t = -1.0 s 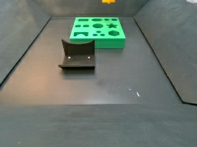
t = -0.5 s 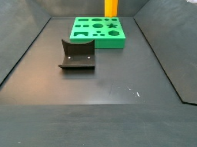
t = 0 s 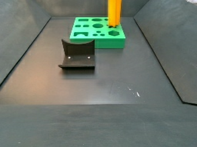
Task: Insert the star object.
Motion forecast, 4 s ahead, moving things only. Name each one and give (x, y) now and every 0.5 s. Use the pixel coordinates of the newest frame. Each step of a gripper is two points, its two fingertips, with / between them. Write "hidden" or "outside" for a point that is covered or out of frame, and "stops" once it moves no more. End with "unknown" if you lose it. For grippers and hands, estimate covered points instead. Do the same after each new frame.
robot gripper: outside outside outside outside outside outside (110, 3)/(119, 3) (111, 5)/(120, 6) (113, 9)/(122, 10)

